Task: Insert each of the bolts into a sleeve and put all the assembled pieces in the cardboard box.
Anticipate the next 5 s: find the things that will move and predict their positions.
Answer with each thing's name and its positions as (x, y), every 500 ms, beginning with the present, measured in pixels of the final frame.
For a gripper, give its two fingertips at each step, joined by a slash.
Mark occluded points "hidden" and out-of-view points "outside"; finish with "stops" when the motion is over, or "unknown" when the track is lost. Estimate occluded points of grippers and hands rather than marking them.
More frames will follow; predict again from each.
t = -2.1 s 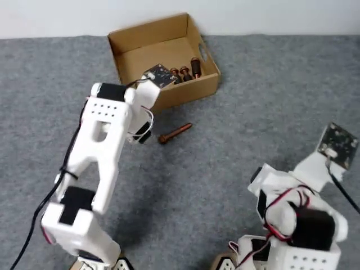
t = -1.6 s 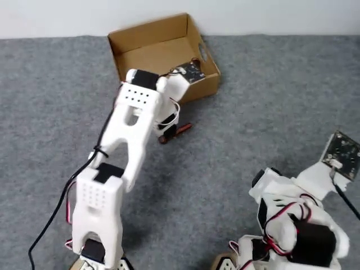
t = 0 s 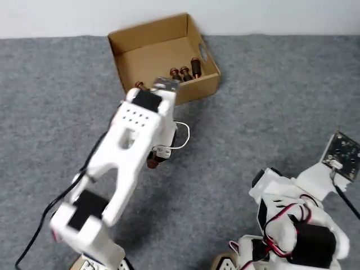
copper bolt: (156, 151) (127, 159) (124, 176) (123, 177) (123, 178) (123, 178) (123, 176) (124, 169) (125, 166) (118, 170) (102, 139)
black sleeve: (272, 176) (272, 176) (272, 176) (272, 176) (272, 176) (271, 176) (271, 176) (271, 176) (272, 175) (274, 174) (260, 172)
left gripper: (158, 155)/(152, 154) (133, 160)/(129, 169) (123, 170)/(119, 175) (129, 167)/(109, 172) (130, 170)/(110, 168) (128, 176)/(118, 164) (126, 179)/(125, 161) (128, 173)/(128, 164) (128, 172)/(129, 163) (123, 172)/(118, 166) (109, 134)/(95, 133)
right gripper: (263, 171)/(275, 178) (263, 171)/(275, 178) (263, 171)/(275, 178) (263, 171)/(275, 178) (263, 171)/(275, 178) (262, 171)/(275, 178) (262, 171)/(274, 178) (262, 171)/(274, 178) (263, 170)/(275, 177) (265, 169)/(278, 177) (250, 169)/(265, 172)

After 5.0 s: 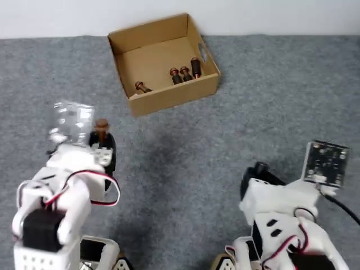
copper bolt: (102, 139) (103, 137) (113, 147) (132, 153) (153, 154) (175, 153) (196, 152) (227, 135) (233, 88) (199, 54) (168, 61)
black sleeve: (260, 172) (209, 161) (174, 170) (161, 171) (171, 166) (184, 160) (198, 153) (228, 133) (233, 85) (198, 51) (167, 60)
left gripper: (109, 134)/(95, 133) (107, 129)/(93, 134) (116, 139)/(103, 140) (134, 144)/(123, 145) (131, 146)/(122, 147) (122, 147)/(115, 147) (113, 148)/(108, 147) (107, 161)/(103, 161) (106, 169)/(102, 168) stops
right gripper: (250, 169)/(265, 172) (200, 162)/(215, 159) (166, 174)/(178, 163) (152, 175)/(162, 162) (161, 168)/(173, 156) (176, 158)/(188, 150) (190, 149)/(203, 144) (219, 130)/(234, 130) (224, 84)/(239, 85) (191, 53)/(204, 51) (161, 61)/(173, 58)

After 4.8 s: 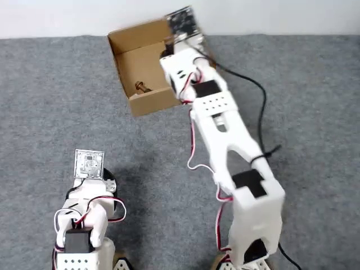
copper bolt: (171, 53) (163, 73) hidden (163, 82) stops
black sleeve: (170, 52) (162, 73) hidden hidden hidden (164, 84) stops
right gripper: (164, 54)/(176, 50) (156, 72)/(169, 69) (152, 83)/(168, 78) (158, 80)/(173, 77) (188, 84)/(204, 84) (223, 93)/(240, 95) (244, 125)/(255, 127) (250, 161)/(255, 160) (242, 183)/(247, 182) (242, 196)/(246, 196) (242, 196)/(246, 196)

